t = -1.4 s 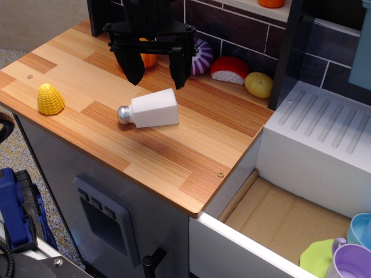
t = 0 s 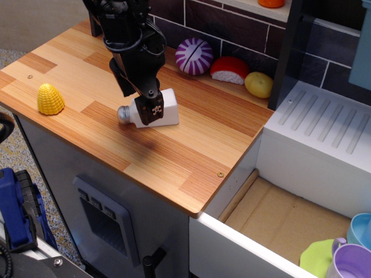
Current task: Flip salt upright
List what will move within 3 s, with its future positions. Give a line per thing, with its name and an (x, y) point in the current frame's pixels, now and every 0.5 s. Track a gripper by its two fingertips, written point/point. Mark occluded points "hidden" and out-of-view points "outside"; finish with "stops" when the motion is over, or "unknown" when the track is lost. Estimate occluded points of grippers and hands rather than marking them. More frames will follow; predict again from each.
white salt shaker with silver cap: (151, 109) (151, 109) (152, 107) (153, 97) (173, 80) (188, 109) (169, 116)
black robot gripper: (128, 96)/(148, 124) (123, 96)/(140, 122) (130, 104)/(144, 125) (132, 99)/(149, 111) (148, 90)/(181, 81) (173, 120)/(204, 100) (158, 123)/(180, 97)

